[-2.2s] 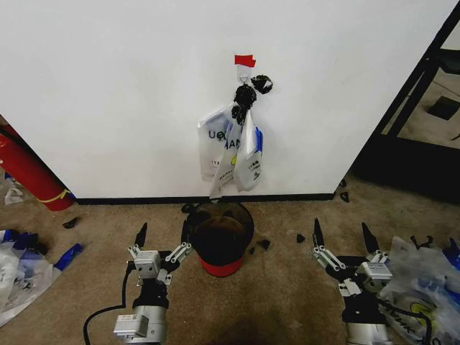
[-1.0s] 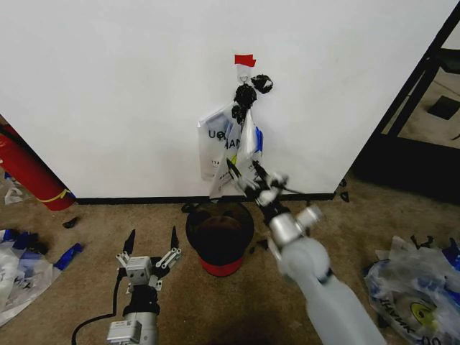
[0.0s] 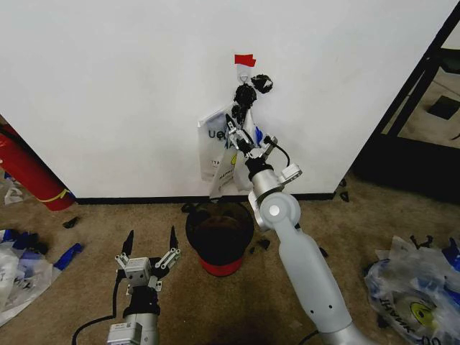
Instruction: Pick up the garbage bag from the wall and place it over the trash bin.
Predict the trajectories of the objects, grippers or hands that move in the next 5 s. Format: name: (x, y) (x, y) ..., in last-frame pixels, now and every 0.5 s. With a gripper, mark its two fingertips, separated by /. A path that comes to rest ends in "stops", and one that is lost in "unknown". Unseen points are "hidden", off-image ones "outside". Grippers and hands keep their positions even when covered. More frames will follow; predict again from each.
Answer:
translucent plastic bag with blue handles: (236, 152) (236, 152) (236, 152) (236, 152) (237, 152) (238, 152) (239, 150) (247, 155) (249, 160) (251, 165) (255, 170)
robot's left gripper: (134, 232)/(172, 228) (129, 231)/(167, 227) (126, 230)/(165, 225) (126, 230)/(165, 225) (126, 230)/(165, 225) (130, 230)/(169, 225) (135, 230)/(173, 225) (139, 228)/(177, 224) stops
robot's right gripper: (242, 130)/(229, 117) (244, 126)/(230, 112) (243, 119)/(229, 105) (240, 114)/(233, 106) (240, 111)/(240, 111) (246, 127)/(246, 127) (252, 154)/(251, 154) (257, 180)/(257, 180) (263, 204)/(263, 204) (265, 231)/(265, 231) (279, 251)/(278, 251)

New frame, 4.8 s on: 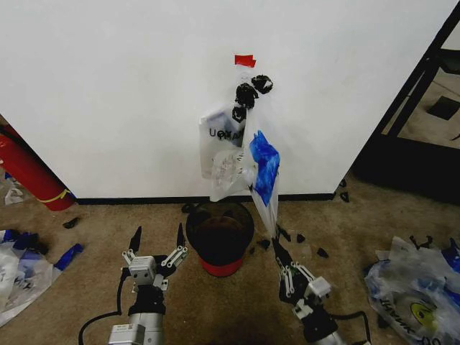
translucent plastic bag with blue handles: (252, 168) (259, 174) (259, 172) (260, 171) (261, 171) (262, 171) (262, 172) (262, 172) (261, 172) (260, 171) (245, 170)
robot's left gripper: (142, 228)/(180, 225) (145, 229)/(182, 226) (190, 212)/(223, 214) (222, 182)/(256, 188) (234, 174)/(267, 178) (239, 178)/(266, 183) (243, 177)/(253, 179) (241, 172)/(242, 172) (240, 169)/(240, 169) (240, 173)/(240, 173) (240, 173)/(240, 173)
robot's right gripper: (275, 243)/(275, 243) (277, 263)/(277, 263) (282, 257)/(281, 257) (278, 254)/(278, 254) (283, 254)/(283, 254) (287, 254)/(287, 254) (286, 253)/(285, 253) (290, 250)/(290, 250) (311, 242)/(292, 247) (325, 206)/(286, 224) (331, 173)/(295, 188)

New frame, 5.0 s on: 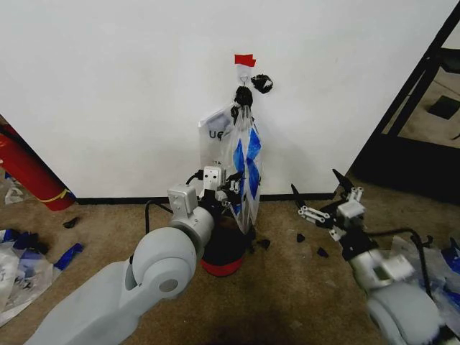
translucent plastic bag with blue handles: (245, 170) (247, 170) (246, 170) (250, 171) (253, 170) (250, 184) (249, 200) (237, 184) (227, 178) (220, 183) (216, 204)
robot's left gripper: (240, 173)/(240, 173) (239, 174)/(239, 174) (238, 174)/(238, 174) (237, 174)/(237, 174) (227, 179)/(227, 179) (213, 191)/(213, 191) (201, 198)/(201, 198) (178, 172)/(178, 172) (165, 164)/(165, 164) (158, 163)/(159, 163) (156, 174)/(156, 174)
robot's right gripper: (331, 173)/(295, 188) (289, 161)/(262, 179) (268, 163)/(252, 174) (264, 169)/(261, 170) (281, 167)/(280, 167) (286, 186)/(285, 187) (298, 189)/(298, 189) (294, 162)/(294, 162) (270, 161)/(270, 161) (265, 160)/(265, 160) (250, 178)/(250, 178)

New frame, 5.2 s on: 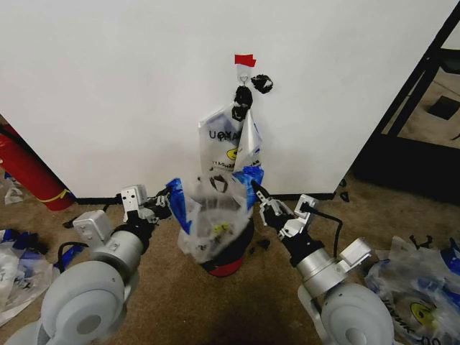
translucent plastic bag with blue handles: (215, 212) (227, 199) (225, 199) (224, 198) (223, 205) (224, 216) (225, 223) (224, 225) (223, 228) (222, 231) (222, 234)
robot's left gripper: (168, 187)/(169, 187) (180, 174)/(180, 174) (200, 159)/(200, 159) (180, 164)/(180, 164) (185, 179)/(185, 179) (181, 205)/(182, 205) (174, 220)/(174, 220) (175, 235)/(175, 235) (167, 241)/(167, 241) (166, 249)/(166, 249) (169, 258)/(169, 258)
robot's right gripper: (253, 184)/(253, 184) (278, 170)/(278, 170) (288, 162)/(288, 162) (269, 170)/(269, 170) (263, 198)/(263, 198) (269, 217)/(269, 217) (269, 224)/(269, 224) (272, 234)/(272, 233) (270, 234)/(270, 234) stops

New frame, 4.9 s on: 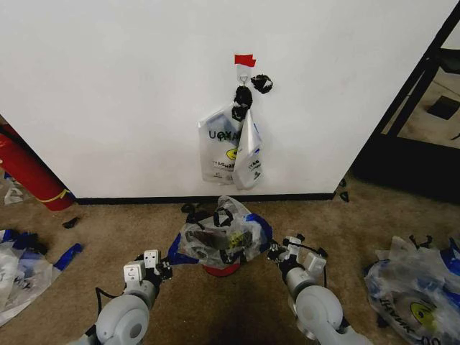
robot's left gripper: (168, 257)/(168, 257) (174, 256)/(174, 256) (174, 256)/(174, 256) (174, 248)/(174, 248) (175, 241)/(175, 241) (163, 248)/(174, 248) (148, 249)/(176, 248) (151, 248)/(183, 248) (151, 247)/(182, 245) (118, 224)/(148, 213) (103, 215)/(135, 205)
robot's right gripper: (269, 239)/(269, 239) (266, 228)/(266, 228) (263, 225)/(263, 225) (263, 221)/(263, 221) (261, 217)/(261, 217) (274, 221)/(266, 220) (287, 223)/(267, 221) (315, 215)/(291, 212) (316, 219)/(291, 215) (313, 218)/(288, 215) (306, 217)/(281, 215)

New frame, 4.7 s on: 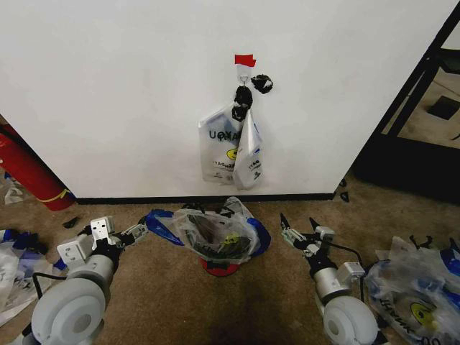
translucent plastic bag with blue handles: (215, 231) (216, 235) (217, 235) (217, 235) (216, 235) (216, 235) (232, 229) (232, 227) (227, 225) (231, 232) (229, 237)
black mesh trash bin with red base: (220, 237) (220, 237) (220, 237) (220, 237) (220, 237) (220, 237) (230, 233) (226, 229) (217, 226) (221, 231) (220, 235)
robot's left gripper: (113, 226)/(144, 217) (90, 202)/(123, 192) (182, 194)/(211, 203) (194, 182)/(216, 198) (207, 184)/(225, 200) (206, 193)/(217, 203) (216, 200)/(218, 201) (206, 214)/(206, 214) (184, 216)/(185, 216) (191, 227)/(192, 227) (192, 235)/(192, 234)
robot's right gripper: (309, 218)/(284, 215) (304, 219)/(279, 217) (313, 219)/(286, 220) (337, 235)/(306, 238) (340, 227)/(309, 231) (344, 223)/(312, 227) (344, 224)/(312, 228) (338, 223)/(307, 227) (335, 225)/(304, 227) (339, 224)/(308, 225) (335, 226)/(305, 227)

